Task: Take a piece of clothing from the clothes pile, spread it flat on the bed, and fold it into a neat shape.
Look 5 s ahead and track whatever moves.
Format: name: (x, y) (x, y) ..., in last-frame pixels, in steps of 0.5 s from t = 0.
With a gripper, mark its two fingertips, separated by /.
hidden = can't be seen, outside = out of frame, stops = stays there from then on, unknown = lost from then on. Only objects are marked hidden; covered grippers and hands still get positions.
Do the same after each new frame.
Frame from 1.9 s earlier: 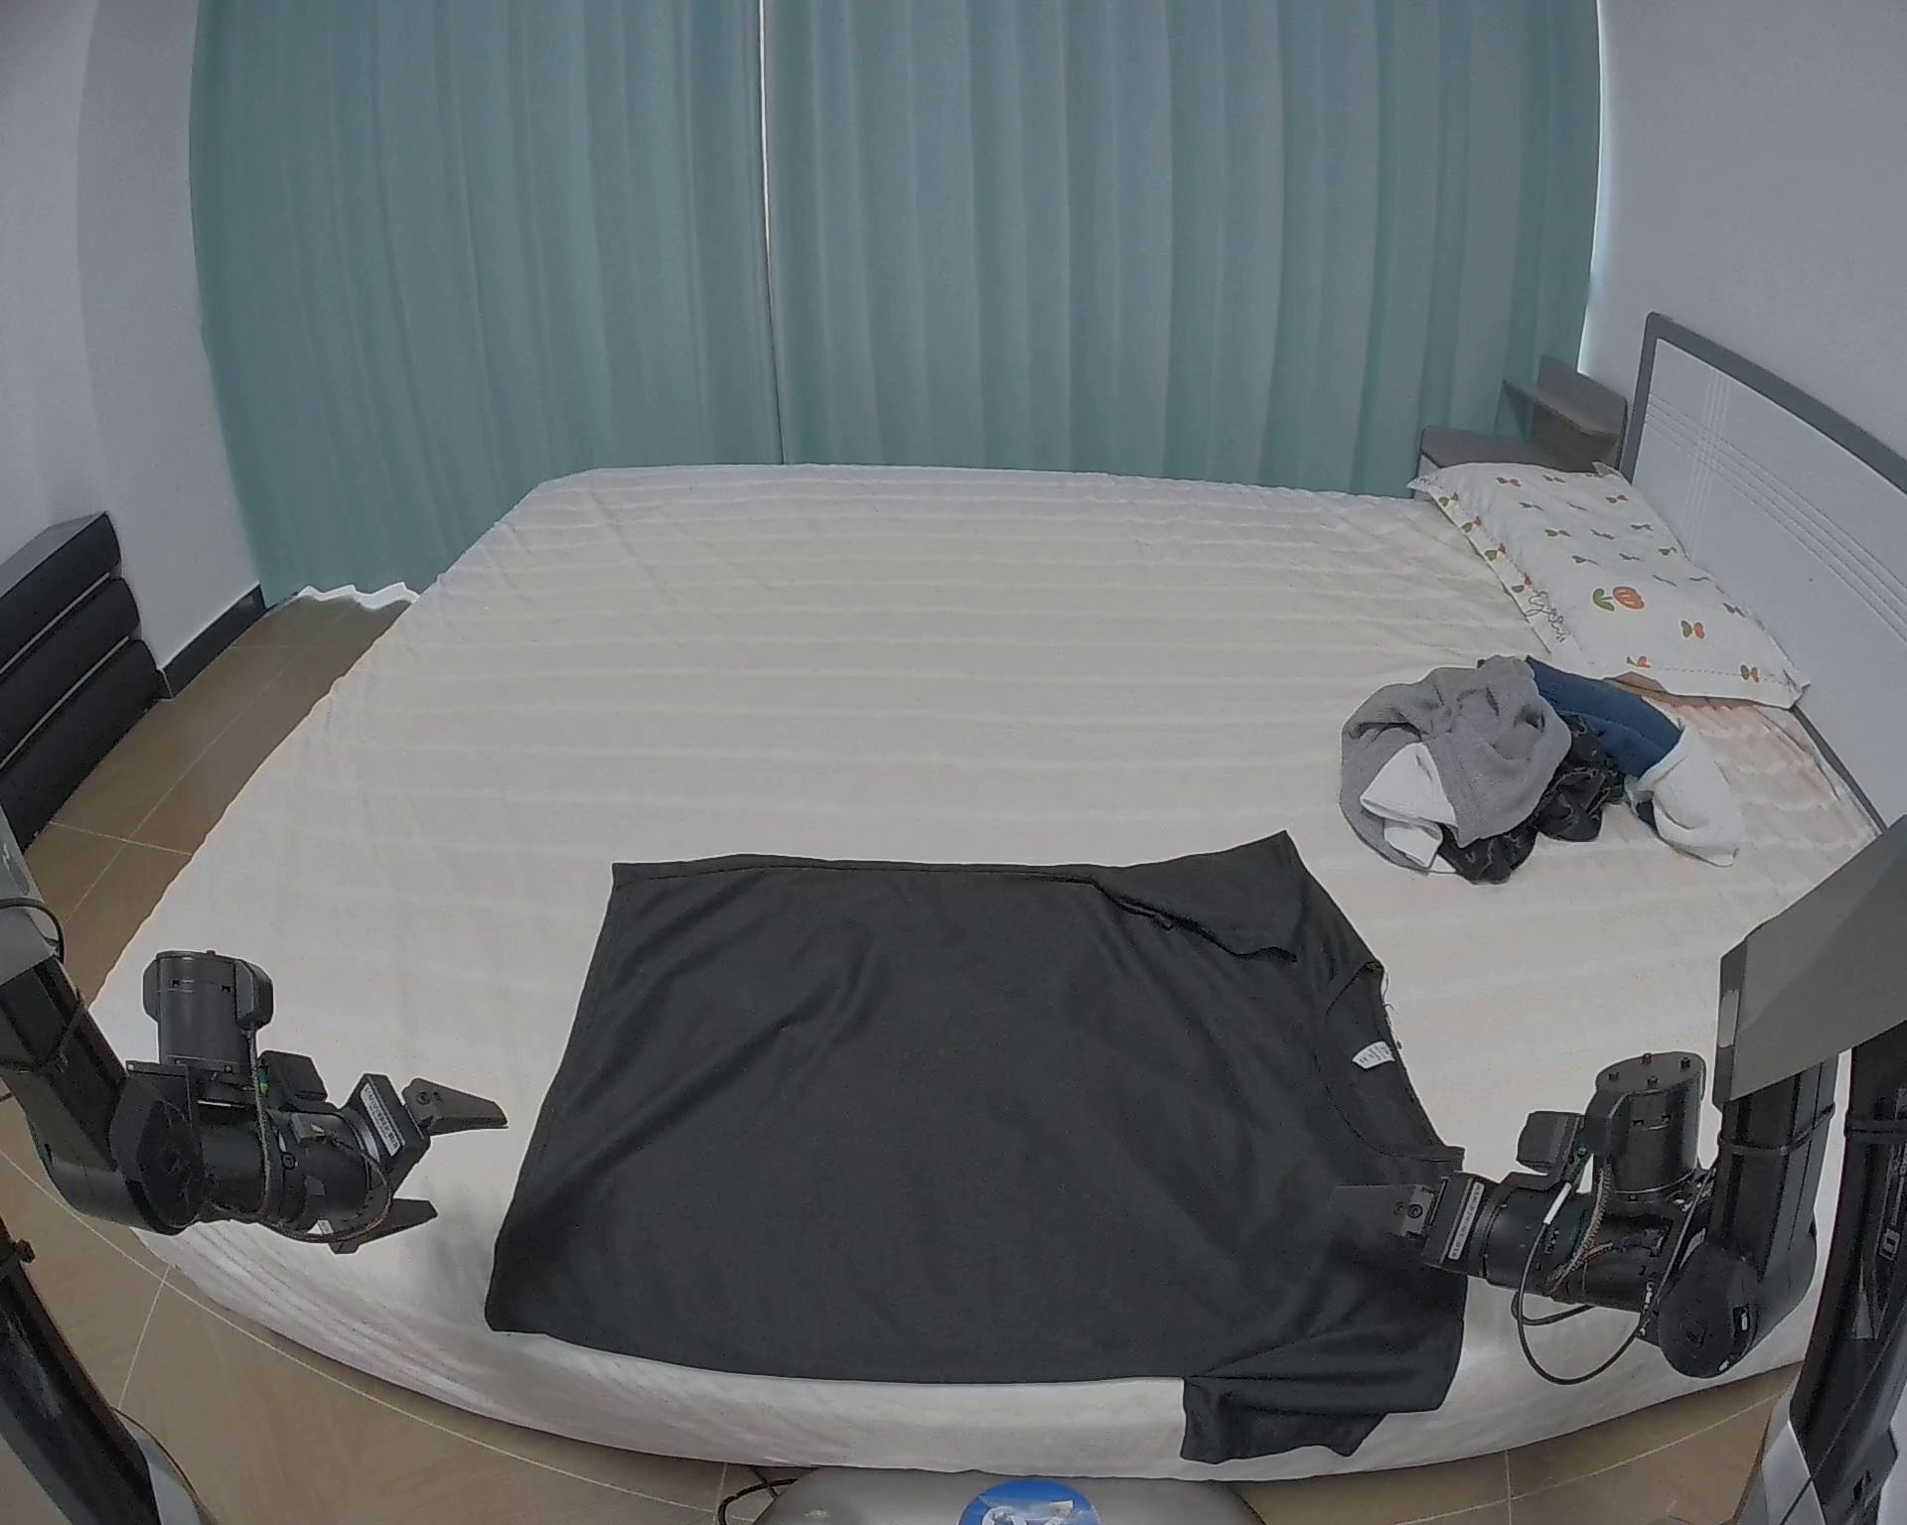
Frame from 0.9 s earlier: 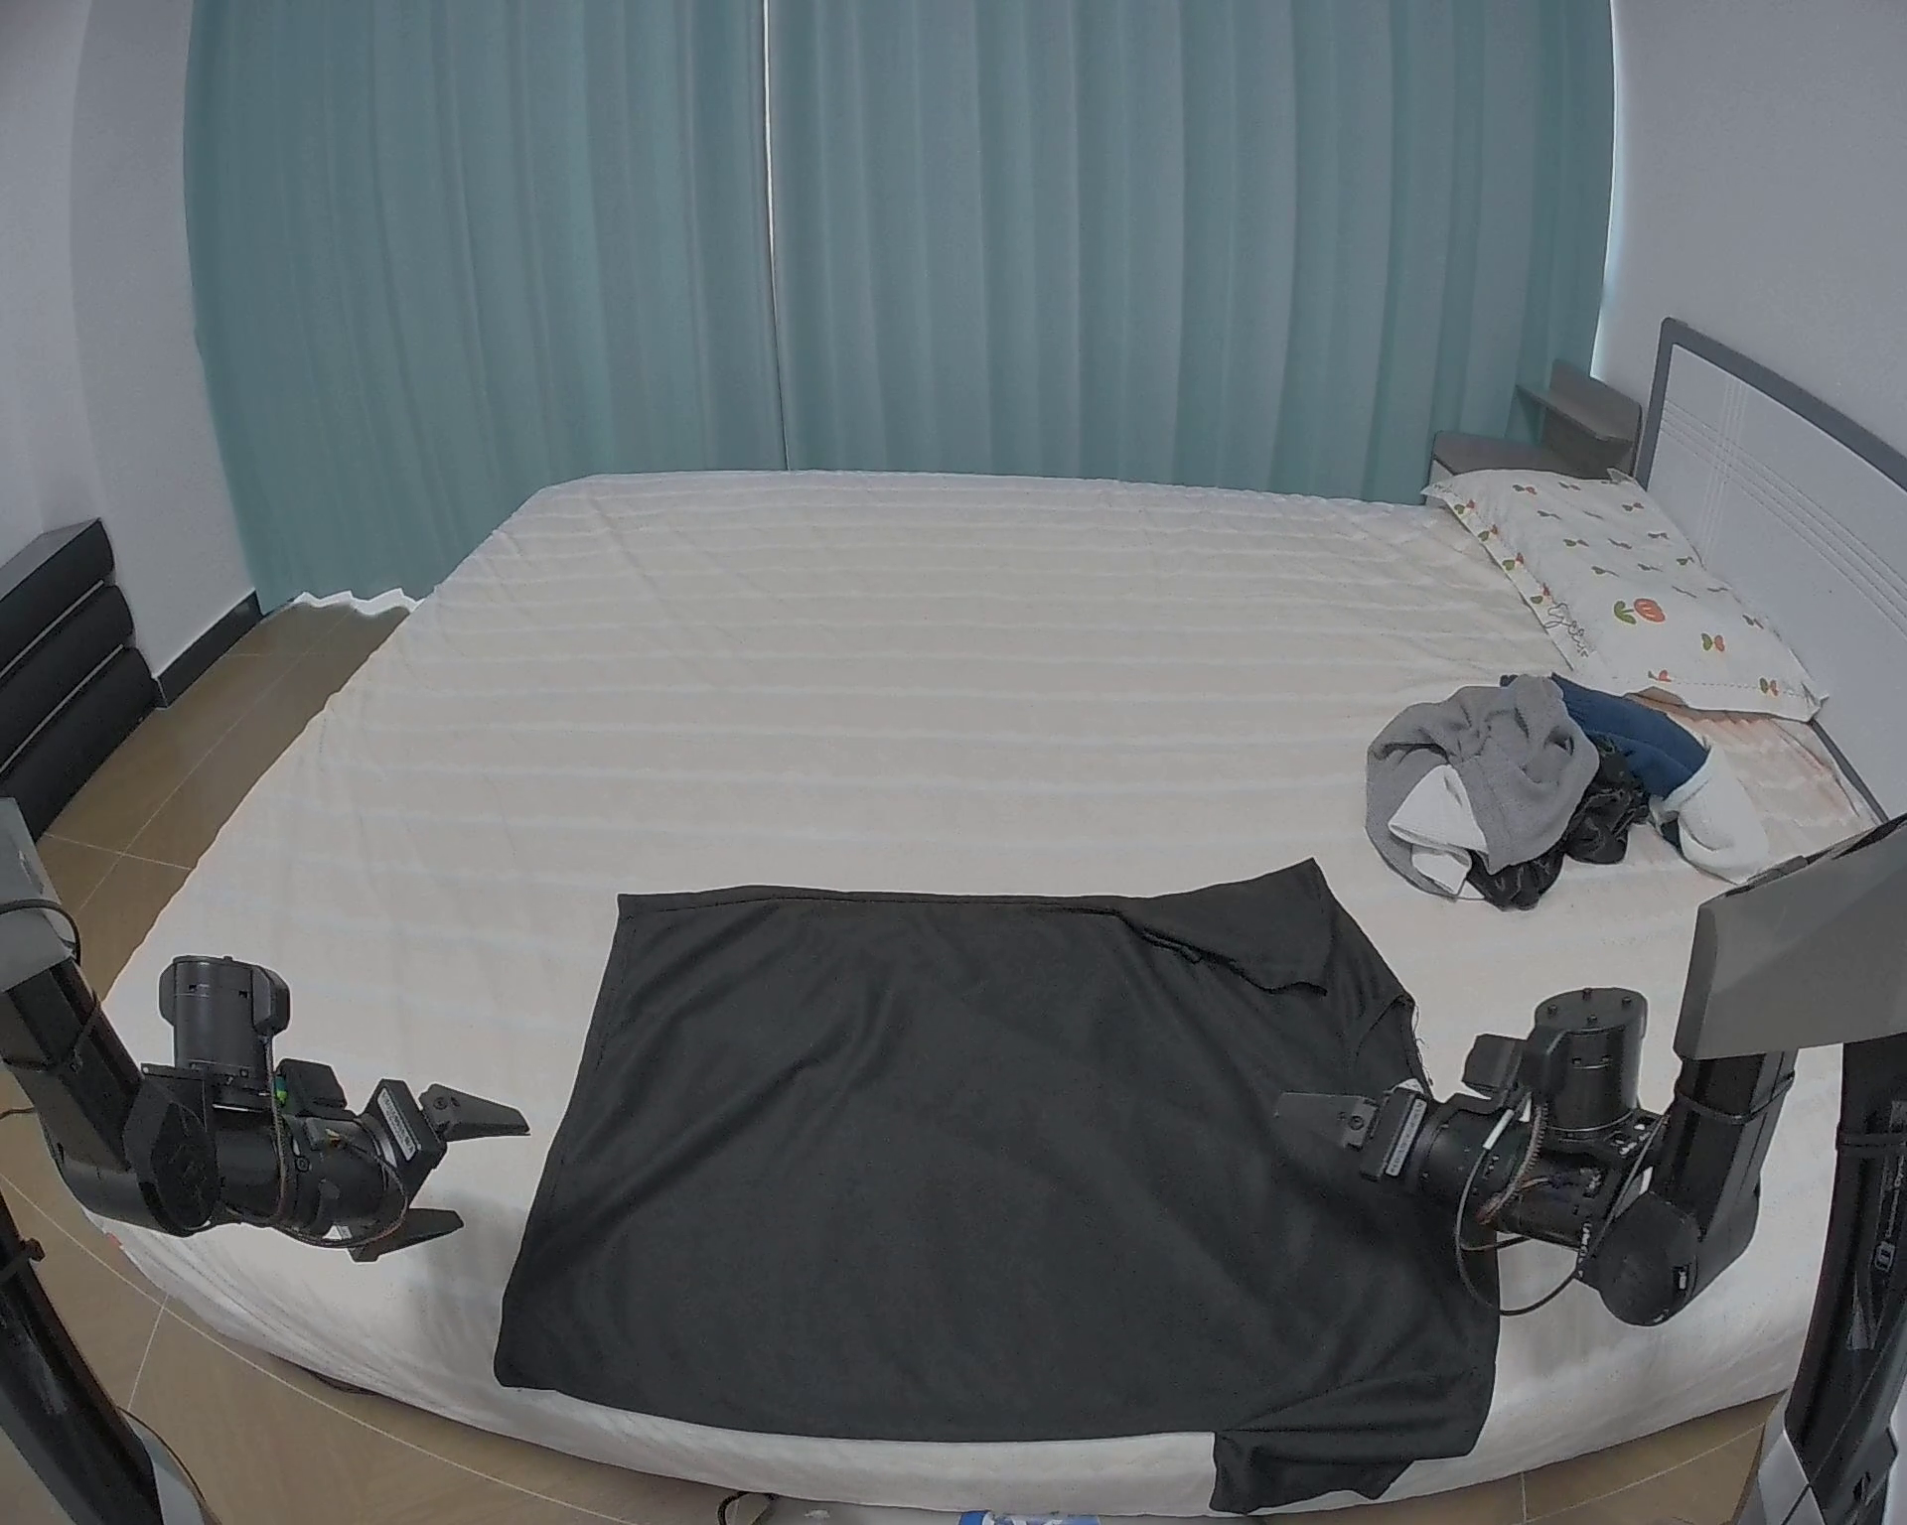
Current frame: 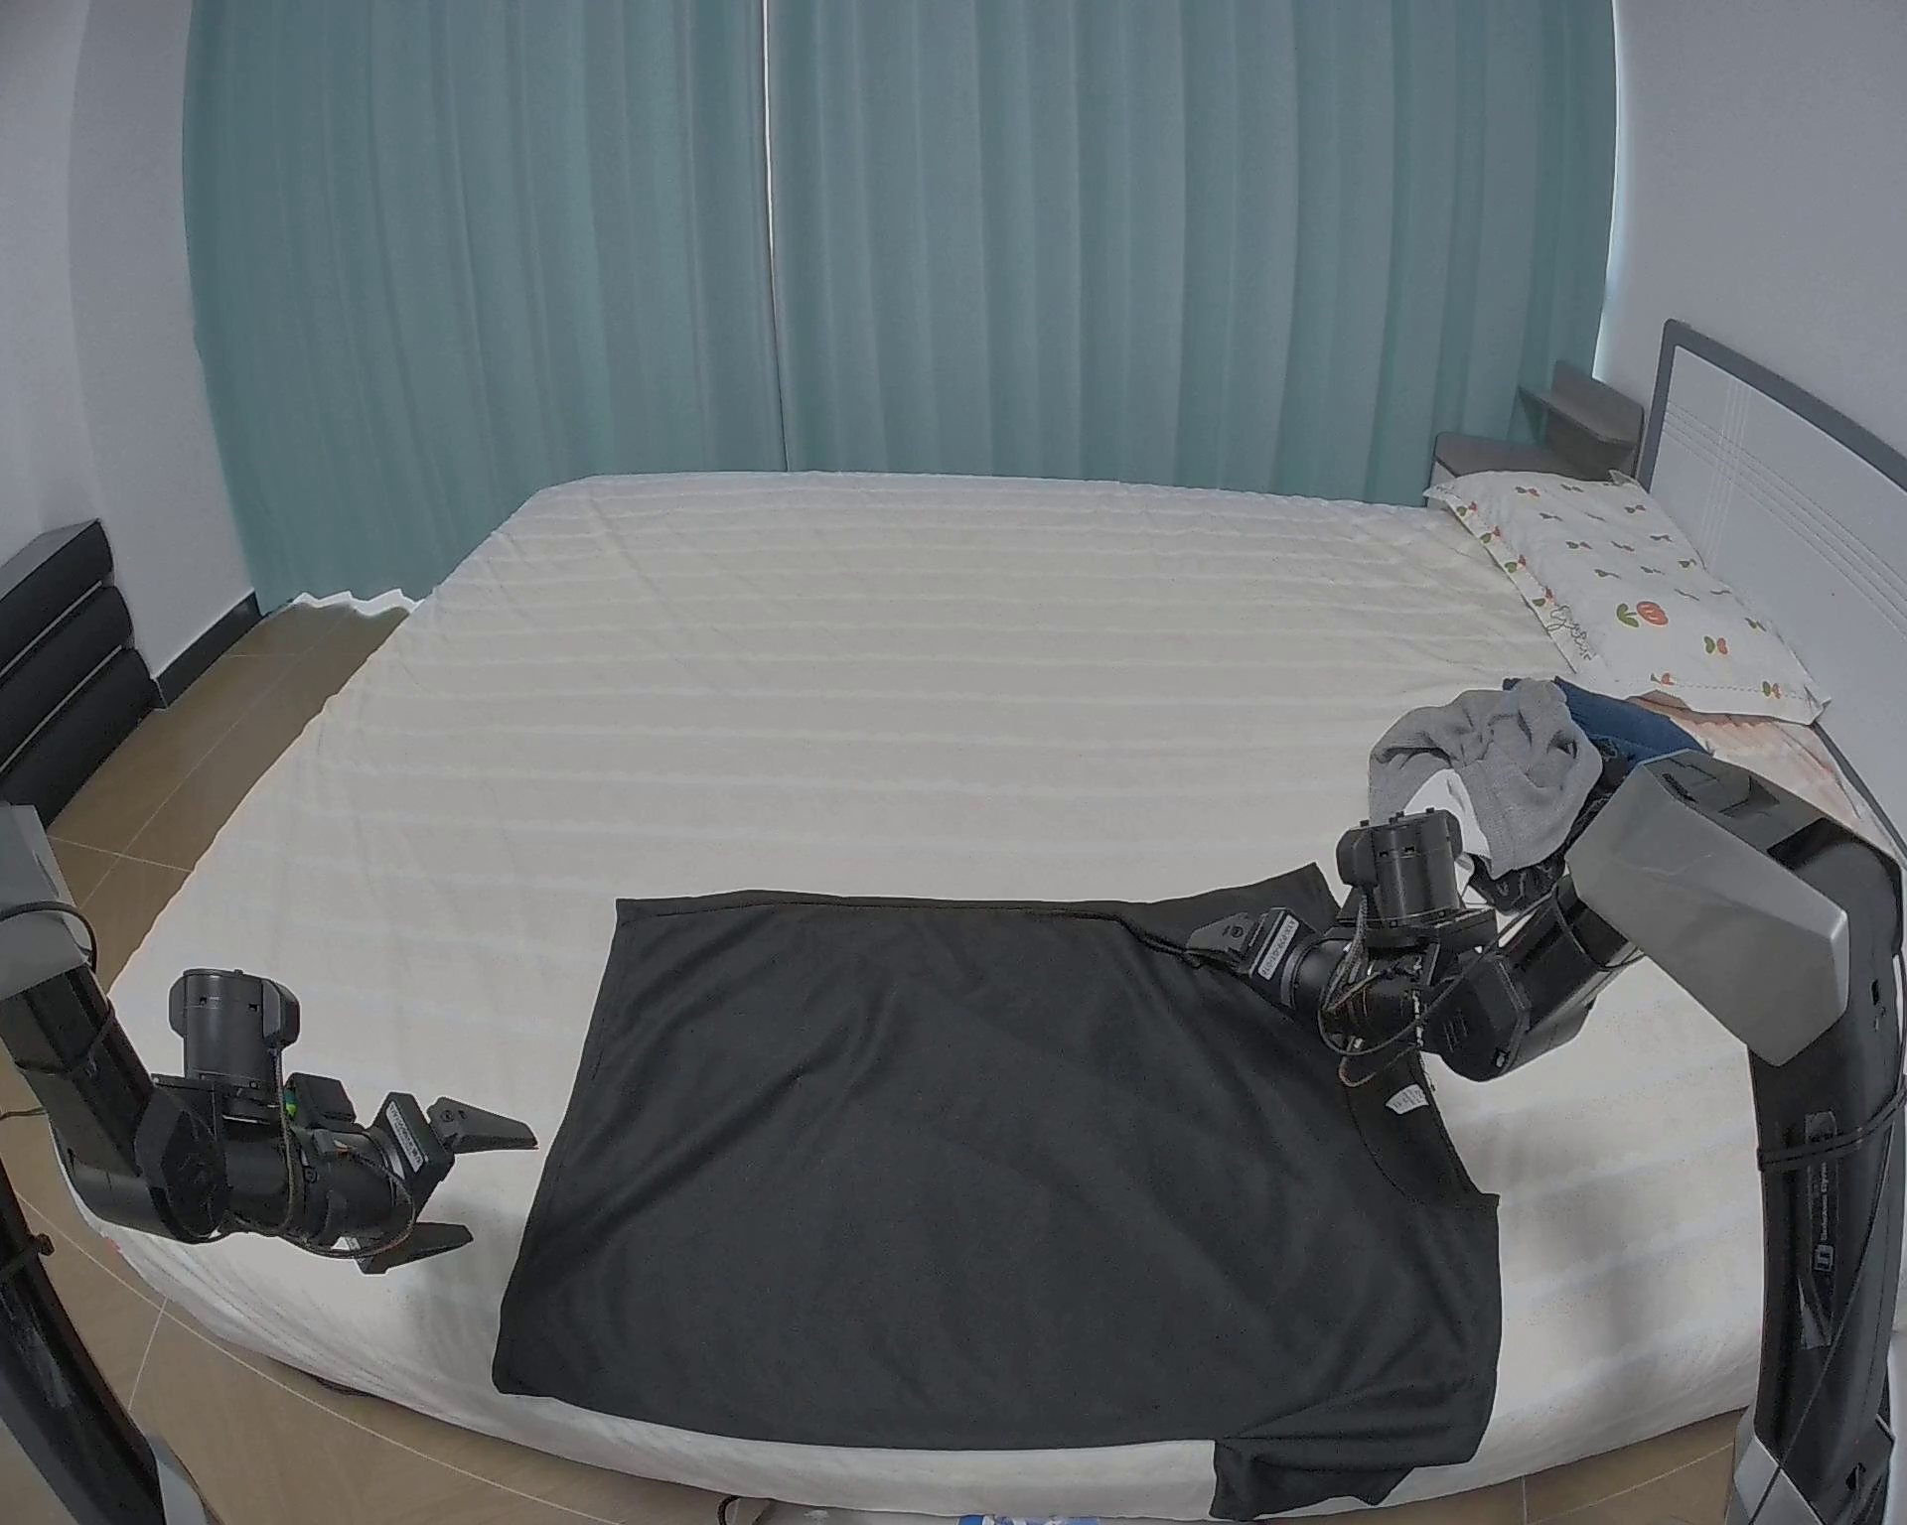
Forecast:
robot's right gripper: (1202, 928)/(1288, 996) (1206, 893)/(1288, 960) (1200, 706)/(1274, 767) (1196, 767)/(1273, 816) (1213, 797)/(1291, 851) (1189, 785)/(1255, 872) (1149, 824)/(1221, 903) (1131, 814)/(1196, 888) (1161, 603)/(1221, 678) (1251, 723)/(1322, 790) (1272, 814)/(1349, 864)

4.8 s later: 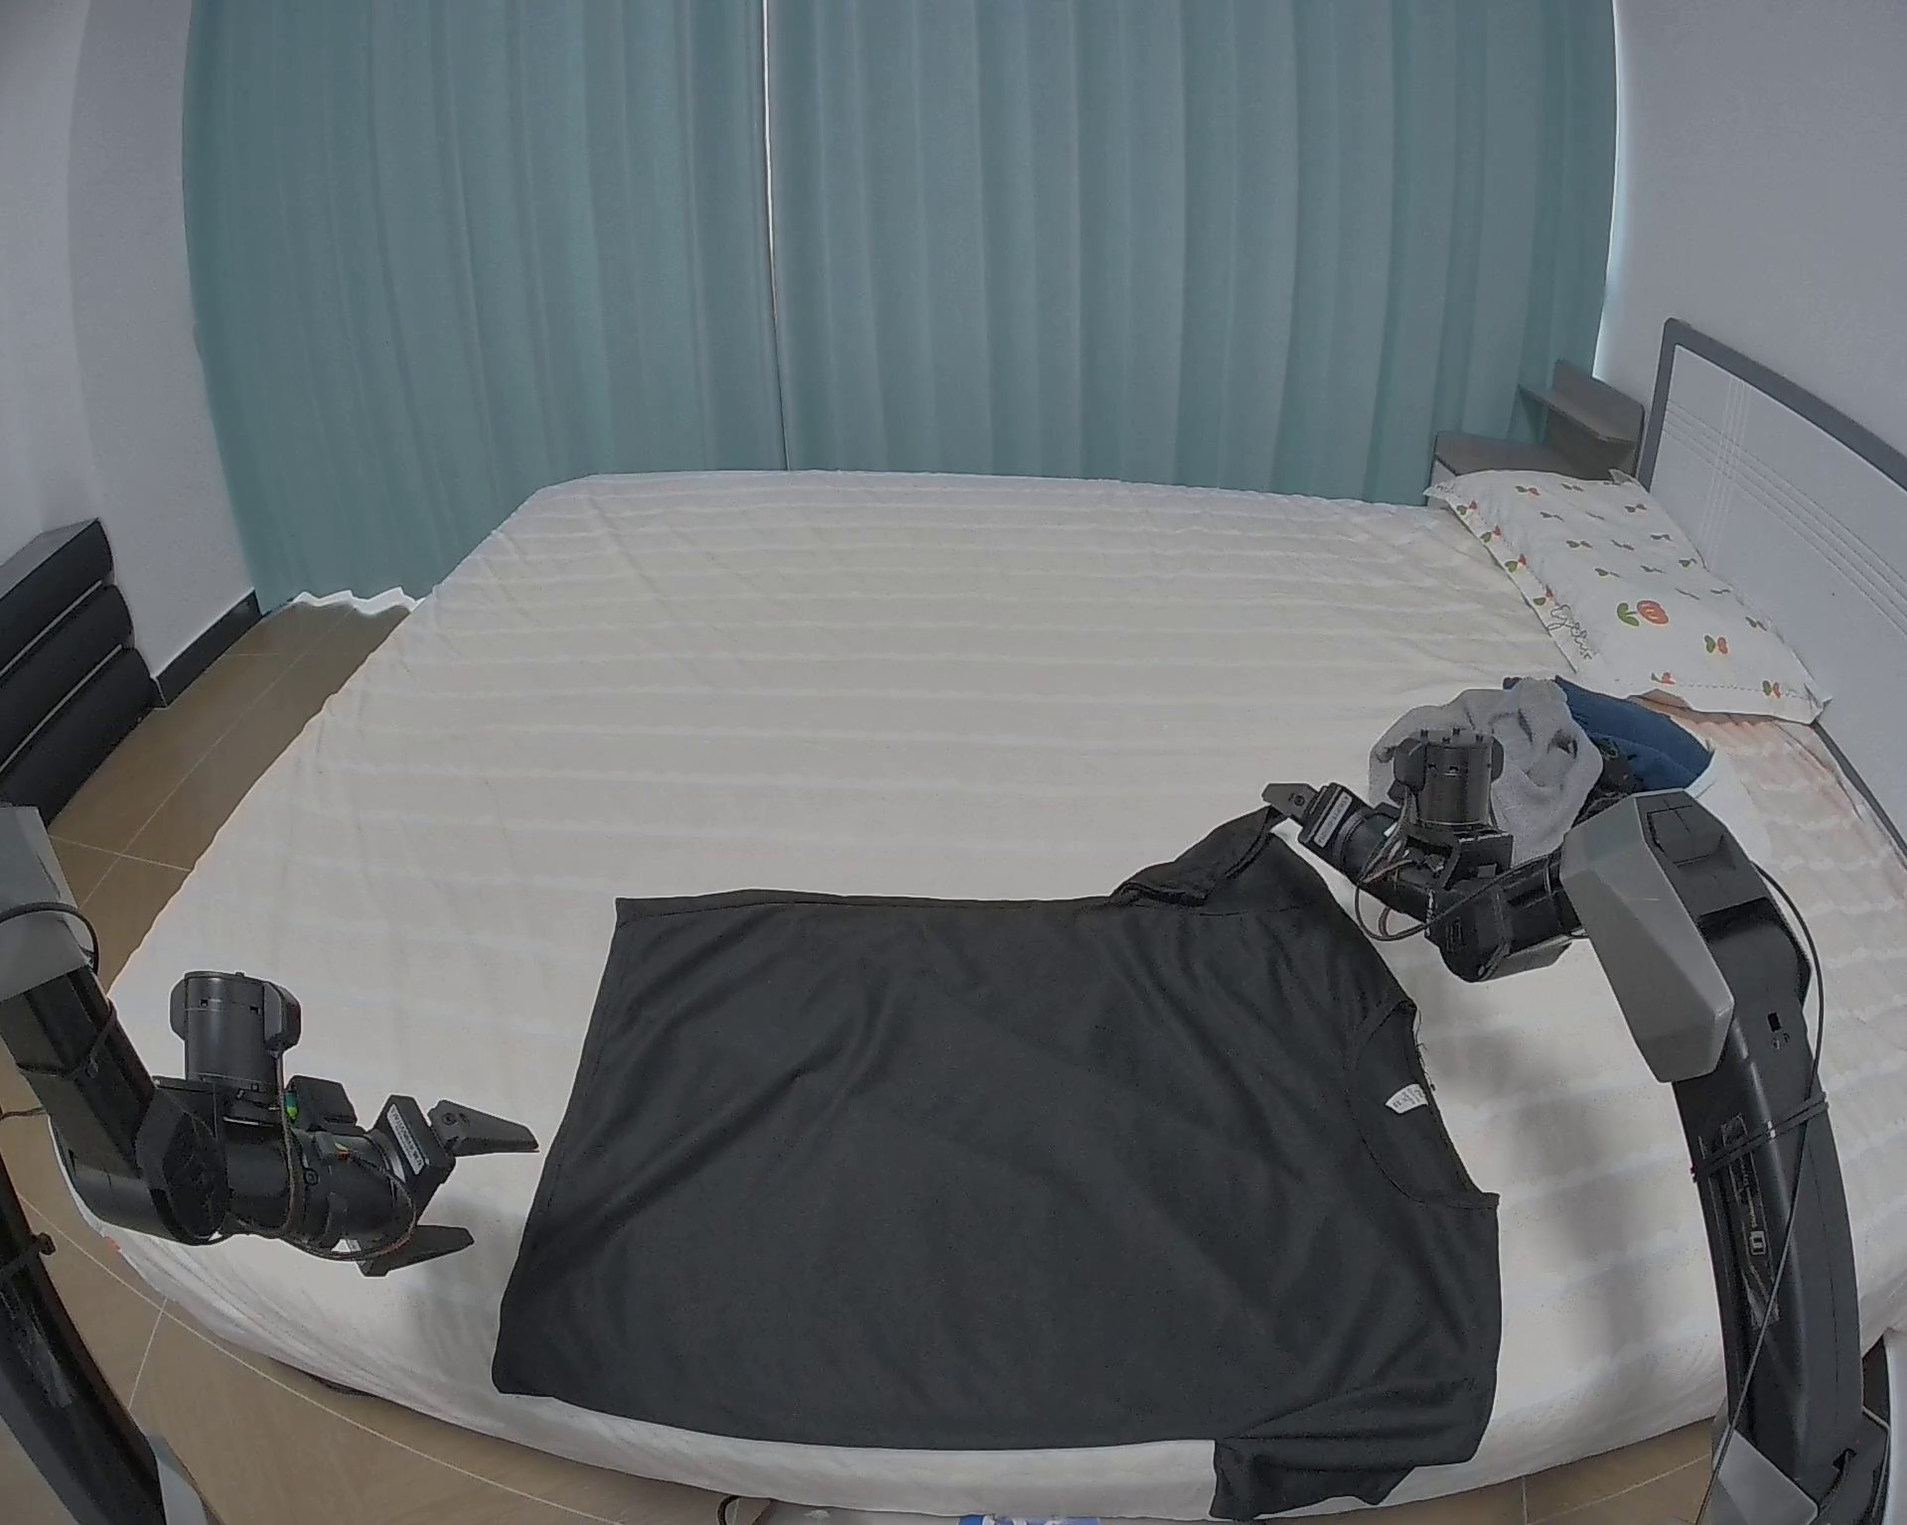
black t-shirt: (1007, 1177) (1007, 1177) (1008, 1174) (1010, 1171) (1010, 1171) (1010, 1171) (1010, 1158) (1009, 1124) (1007, 1061) (1006, 1044) (1003, 1041)
robot's left gripper: (470, 1231)/(532, 1139) (470, 1231)/(533, 1139) (470, 1231)/(533, 1140) (470, 1231)/(533, 1139) (470, 1231)/(533, 1139) (470, 1231)/(533, 1139) (470, 1234)/(533, 1143) (481, 1261)/(551, 1177) stops
robot's right gripper: (1276, 783)/(1351, 840) (1273, 837)/(1342, 881) (1335, 830)/(1339, 832) (1349, 802)/(1353, 805) (1346, 854)/(1350, 856) (1321, 845)/(1399, 896) (1370, 941)/(1452, 995) (1425, 1086)/(1511, 1135) (1393, 1144)/(1480, 1187) (1399, 1141)/(1423, 1152) (1406, 1066)/(1411, 1069)

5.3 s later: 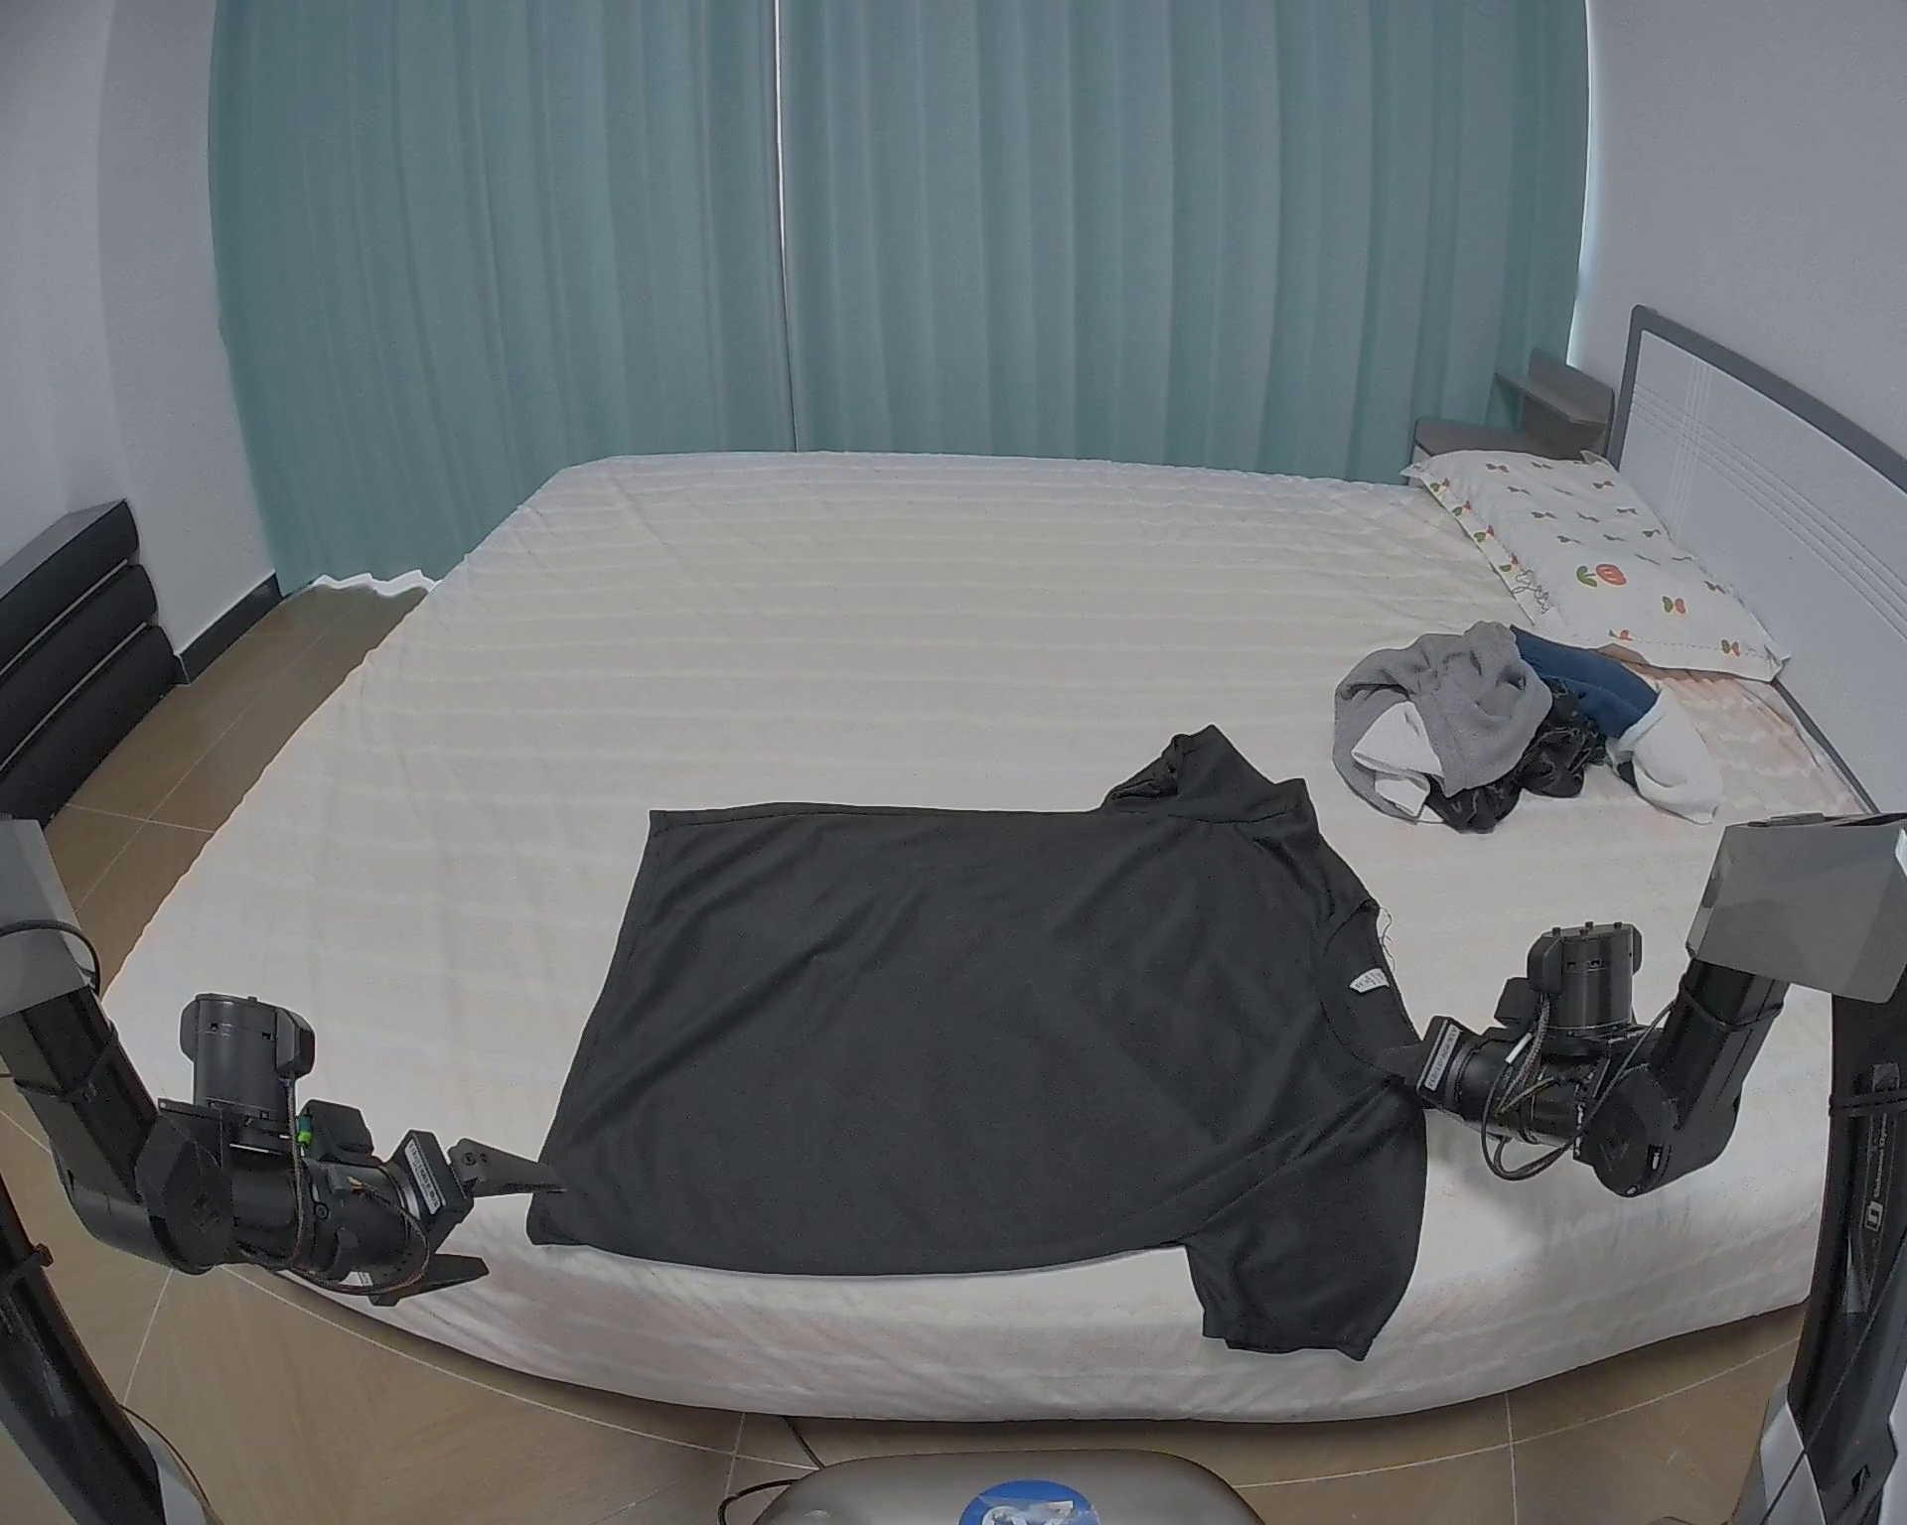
robot's left gripper: (484, 1262)/(555, 1179) (485, 1263)/(556, 1180) (485, 1263)/(555, 1180) (485, 1264)/(556, 1181) (484, 1262)/(555, 1179) (493, 1224)/(582, 1160) (509, 1238)/(619, 1213) (535, 1220)/(645, 1198) (561, 1228)/(617, 1209) (563, 1223)/(569, 1220) (547, 1228)/(553, 1226)
robot's right gripper: (1385, 1045)/(1413, 1061) (1390, 1080)/(1470, 1128) (1350, 1191)/(1436, 1210) (1327, 1207)/(1411, 1220) (1383, 1220)/(1387, 1221) (1425, 1265)/(1429, 1265) (1428, 1265)/(1433, 1265) (1426, 1268)/(1430, 1268) (1426, 1267)/(1431, 1268) (1427, 1268)/(1432, 1269) (1434, 1327)/(1439, 1327)

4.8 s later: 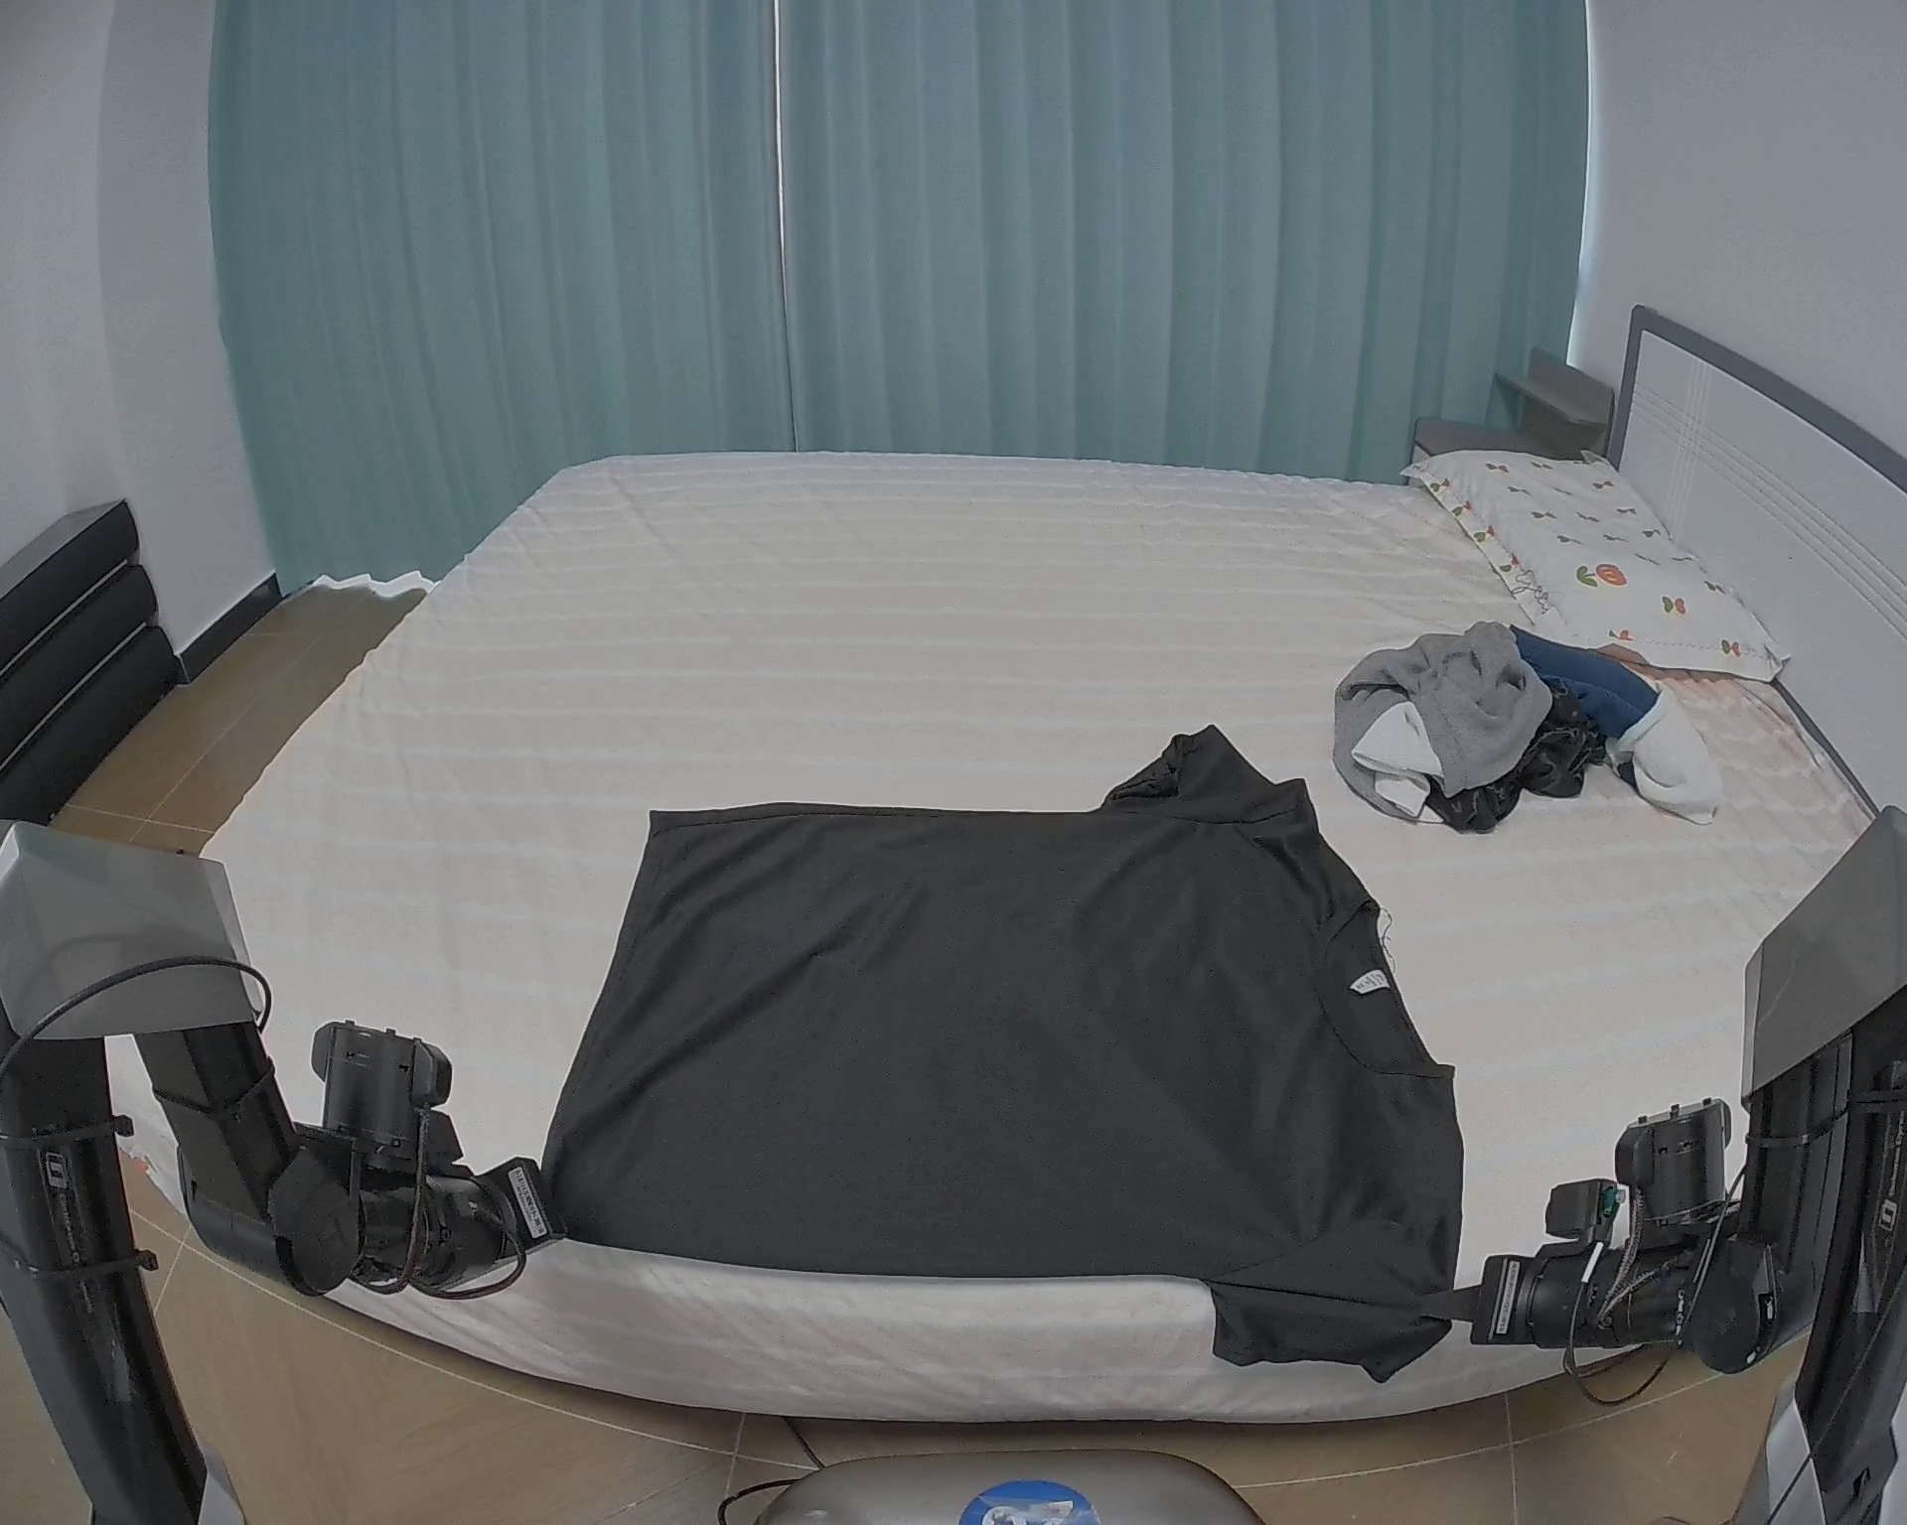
black t-shirt: (1016, 1048) (1016, 1084) (1010, 1132) (1022, 1087) (1020, 1054) stops
robot's left gripper: (552, 1224)/(558, 1222) (522, 1252)/(528, 1251) (504, 1326)/(511, 1326) (519, 1219)/(525, 1216) (542, 1074)/(547, 1069) (559, 1059)/(563, 1053) (540, 1076)/(545, 1070) (529, 1092)/(534, 1086) (561, 1044)/(564, 1038) (552, 1069)/(596, 972) (540, 1081)/(584, 961)
robot's right gripper: (1430, 1297)/(1434, 1297) (1445, 1340)/(1450, 1339) (1456, 1380)/(1461, 1380) (1458, 1242)/(1463, 1242) (1430, 1097)/(1434, 1098) (1408, 1044)/(1413, 1045) (1429, 1040)/(1433, 1042) (1463, 1069)/(1467, 1070) (1404, 1022)/(1408, 1024) (1345, 998)/(1419, 1035) (1369, 959)/(1430, 1046)

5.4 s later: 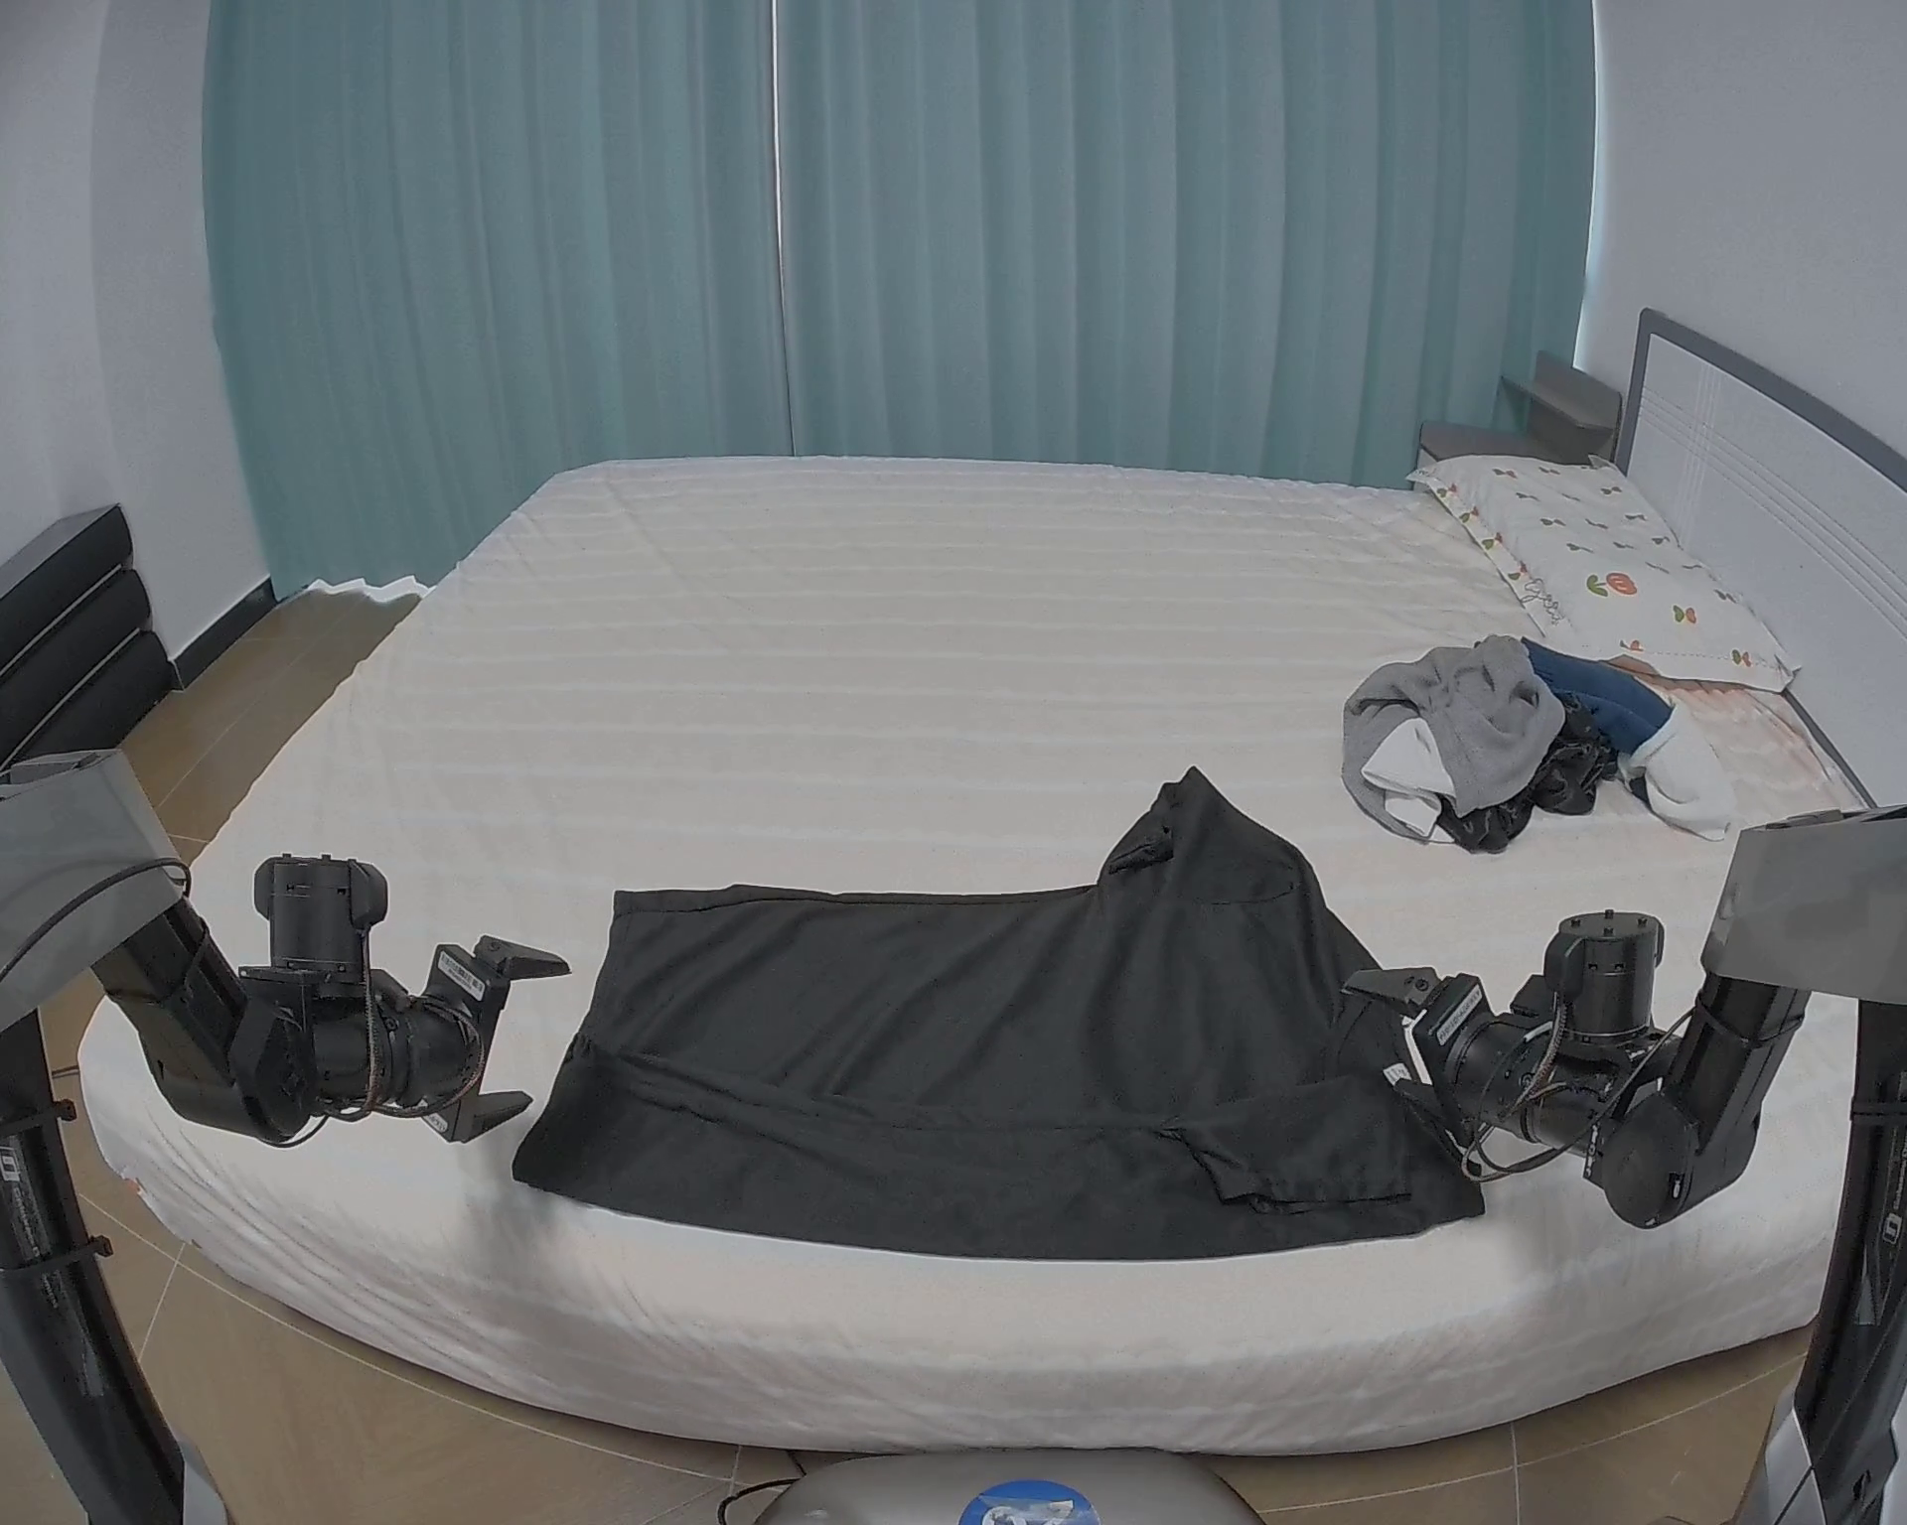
robot's left gripper: (529, 1092)/(566, 967) (522, 1088)/(574, 973) (522, 1073)/(607, 991) (553, 1083)/(643, 1010) (573, 1060)/(578, 1056) (565, 1069)/(570, 1064) stops
robot's right gripper: (1358, 972)/(1403, 1071) (1372, 982)/(1397, 1088) (1365, 1009)/(1396, 1109) (1354, 1023)/(1390, 1119) (1353, 1026)/(1390, 1121) (1353, 1026)/(1390, 1122) (1371, 999)/(1414, 1088) (1352, 1010)/(1418, 1076) (1336, 1057)/(1405, 1103) (1386, 1046)/(1391, 1049) (1359, 1049)/(1420, 1087)

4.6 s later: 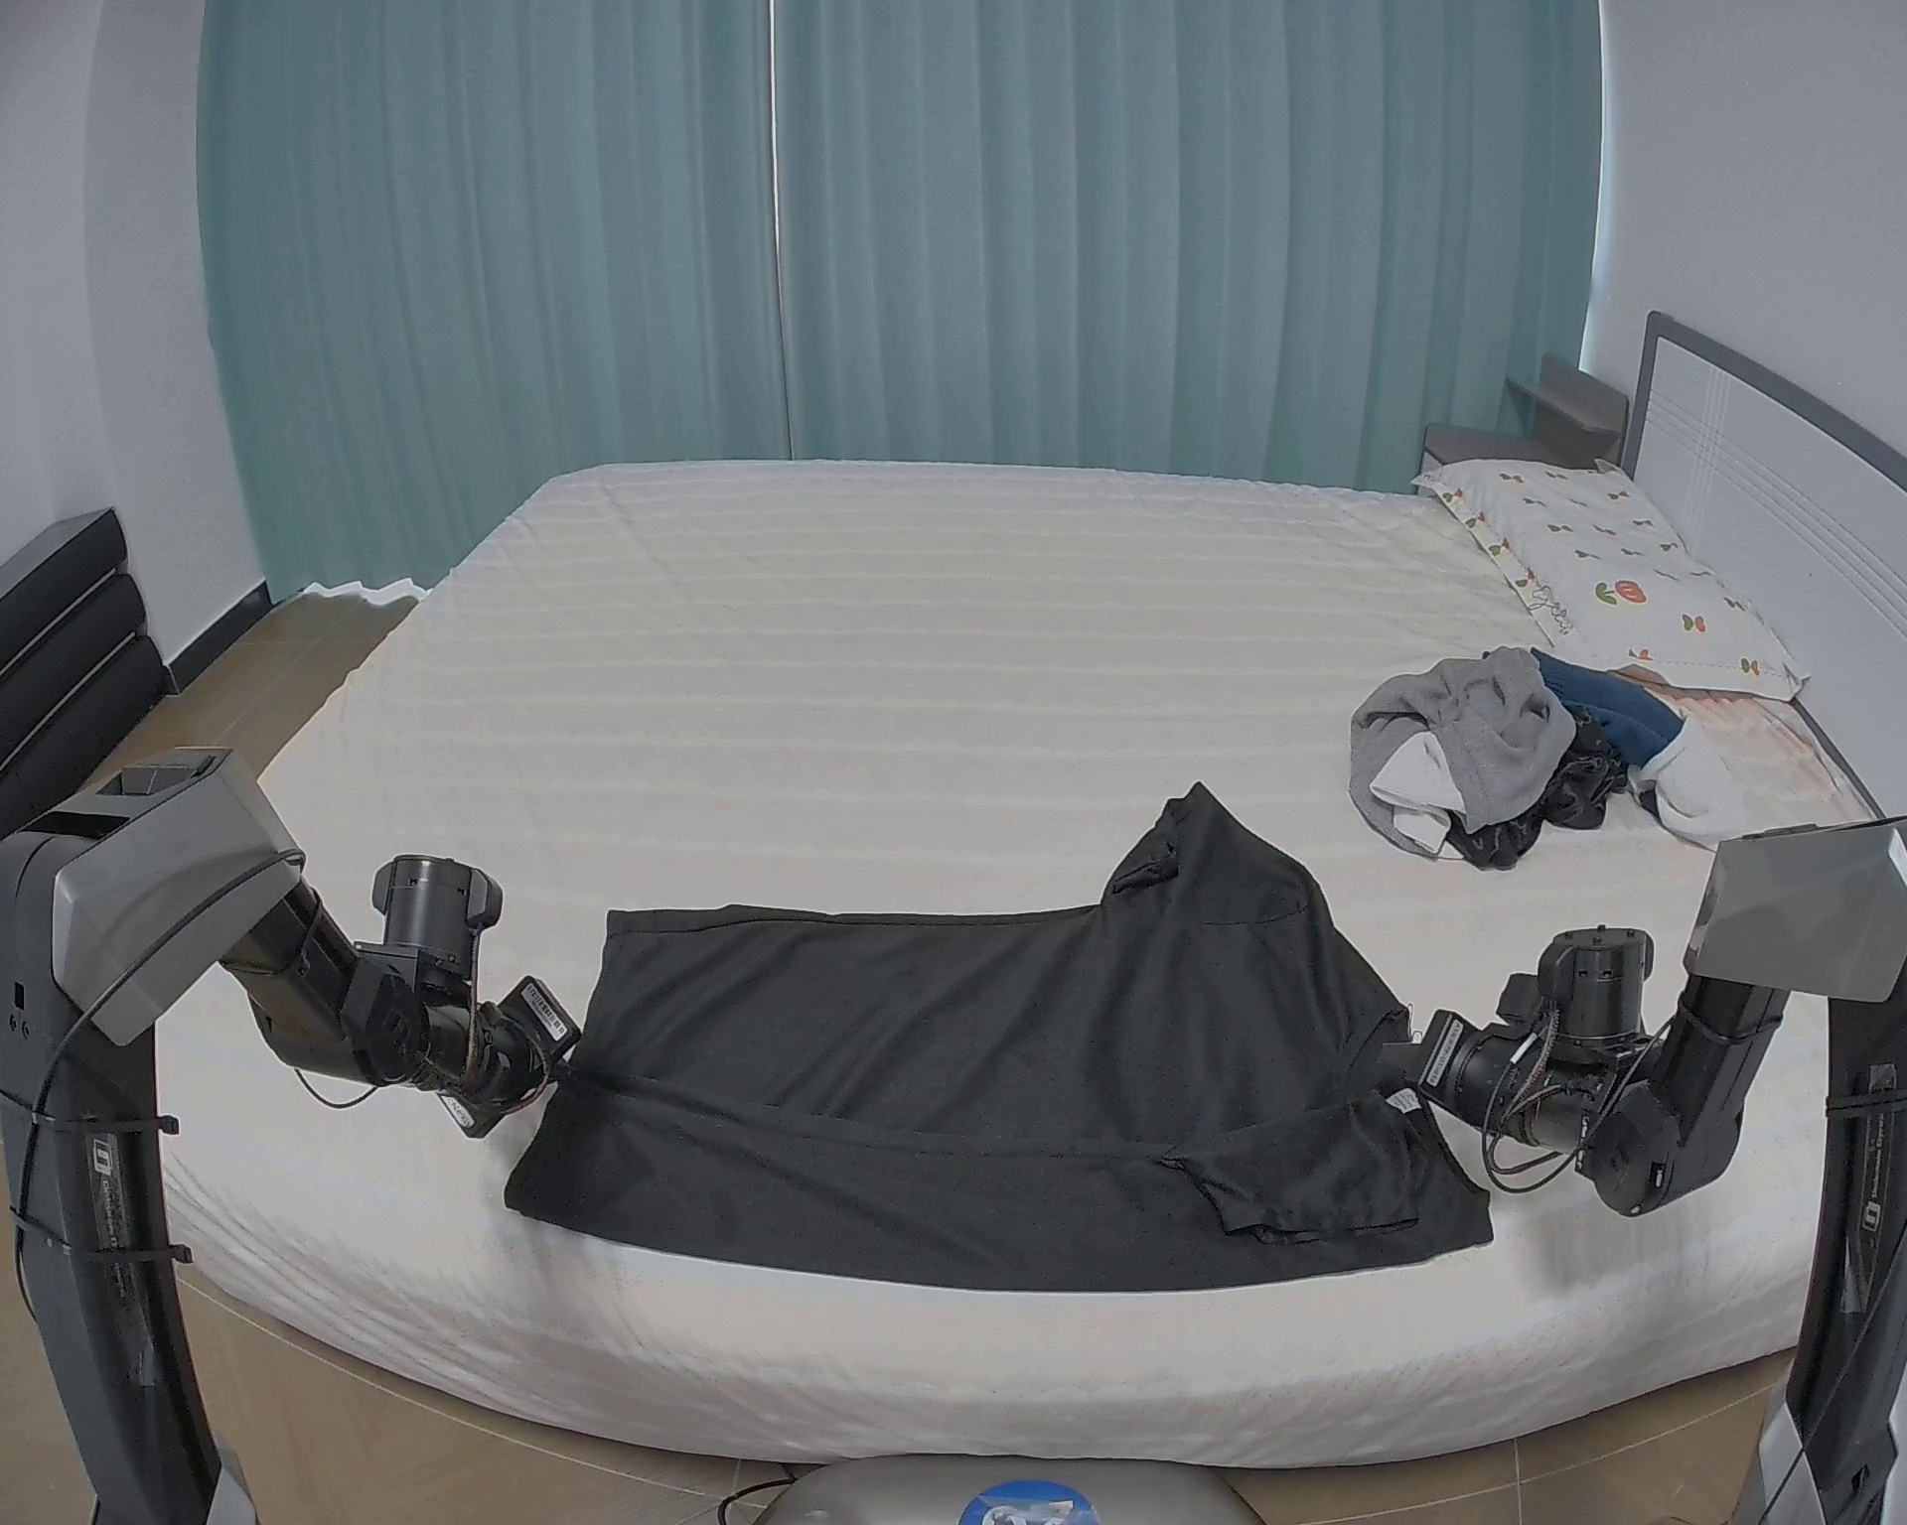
robot's left gripper: (557, 1069)/(562, 1064) (558, 1069)/(563, 1064) (558, 1069)/(563, 1064) (558, 1069)/(563, 1064) (557, 1069)/(562, 1064) (551, 1074)/(568, 1055) (532, 1078)/(584, 966) (513, 1056)/(559, 941) stops
robot's right gripper: (1389, 1040)/(1393, 1043) (1347, 1050)/(1425, 1096) (1350, 1079)/(1404, 1105) (1393, 1058)/(1397, 1060) (1398, 1031)/(1402, 1034) (1362, 1021)/(1423, 1055) (1350, 1021)/(1424, 1104) (1283, 1103)/(1369, 1181) (1275, 1106)/(1361, 1184) (1264, 1108)/(1352, 1186) (1286, 1131)/(1345, 1184)

